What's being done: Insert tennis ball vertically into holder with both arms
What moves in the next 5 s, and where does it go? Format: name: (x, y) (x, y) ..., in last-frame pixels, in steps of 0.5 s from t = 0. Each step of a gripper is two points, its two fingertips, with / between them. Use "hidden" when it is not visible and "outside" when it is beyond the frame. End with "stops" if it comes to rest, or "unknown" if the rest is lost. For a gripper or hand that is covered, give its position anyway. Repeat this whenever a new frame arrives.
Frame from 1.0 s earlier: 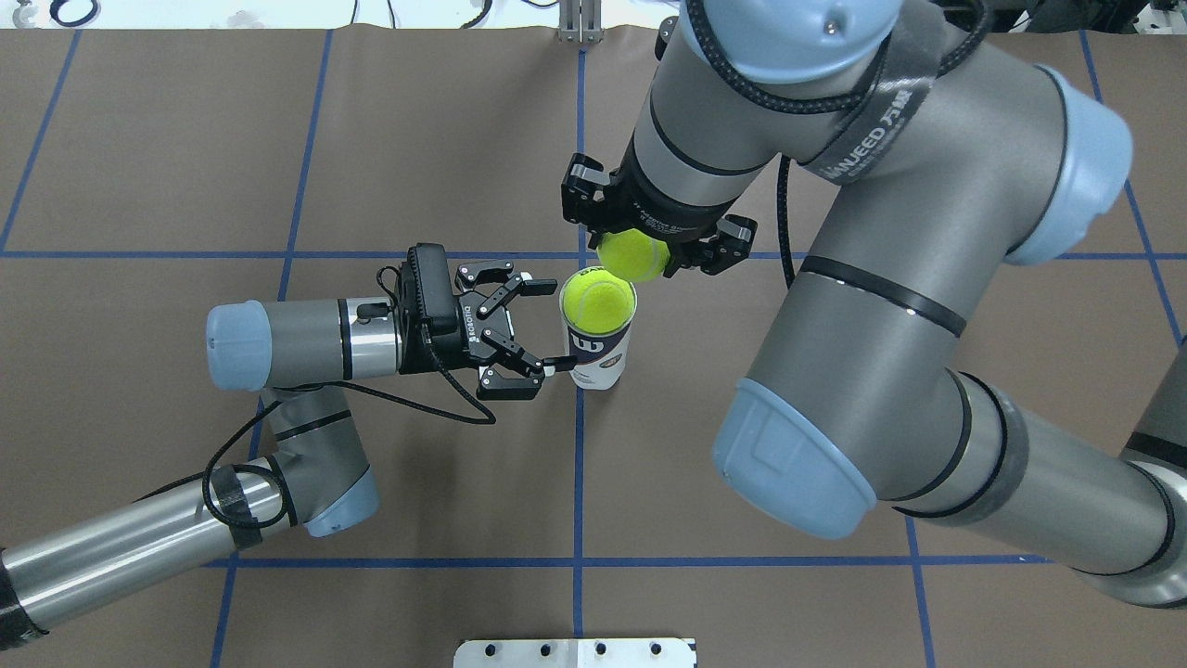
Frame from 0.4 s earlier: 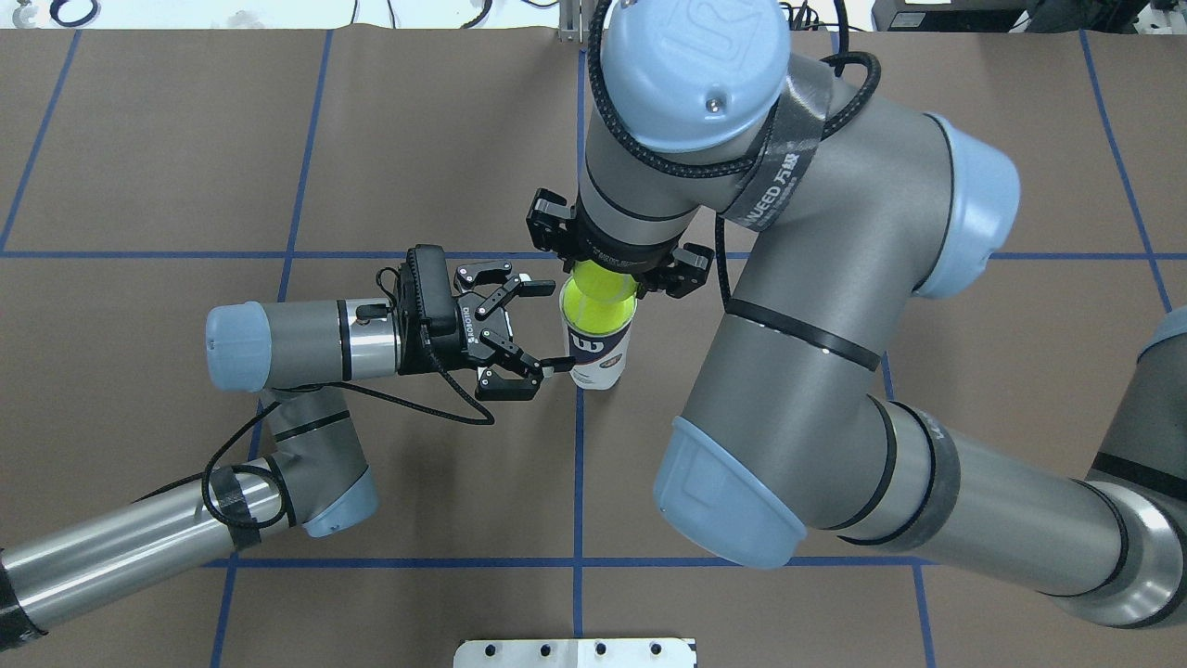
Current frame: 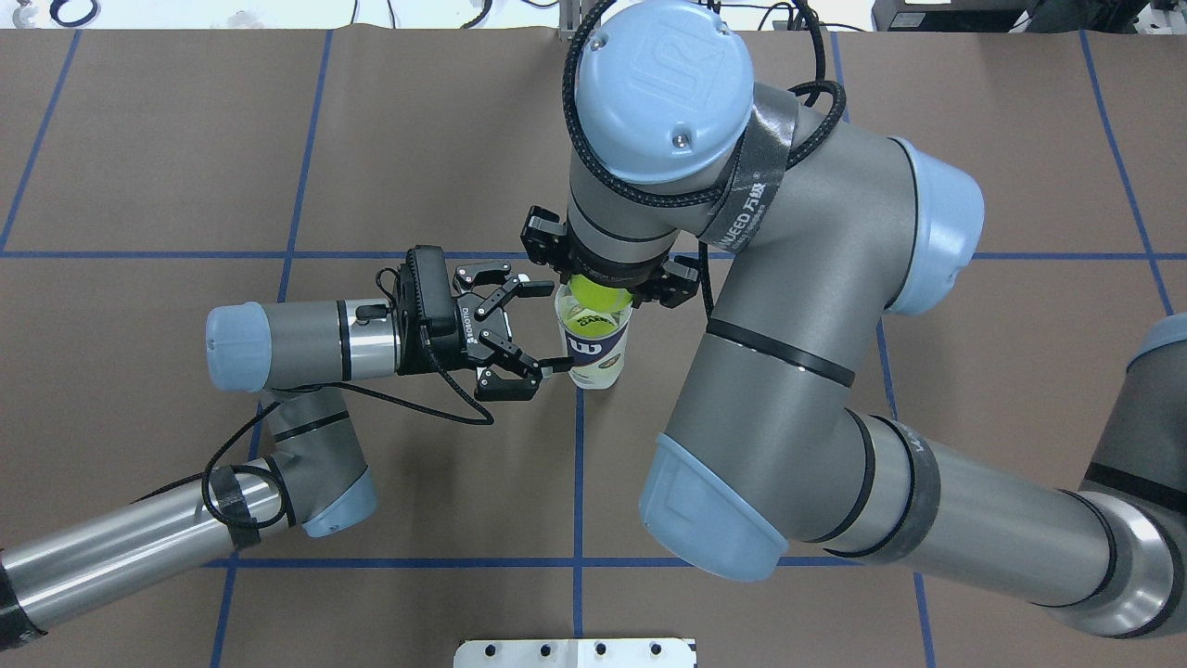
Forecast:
yellow tennis ball: (599, 286) (597, 286) (595, 312) (595, 326) stops
robot's left gripper: (554, 292)/(573, 361) (555, 292)/(573, 361) (556, 291)/(574, 361) (556, 290)/(575, 360) (521, 254)/(540, 327) (398, 188)/(426, 255) (205, 122)/(249, 175) (85, 67)/(144, 114) (5, 44)/(76, 88) outside/(17, 116) outside
robot's right gripper: (571, 276)/(633, 296) (568, 277)/(631, 297) (552, 269)/(642, 297) (551, 269)/(641, 297) (612, 211)/(705, 230) (809, 115)/(899, 116) (980, 71)/(1060, 62) (1127, 70)/outside outside outside outside

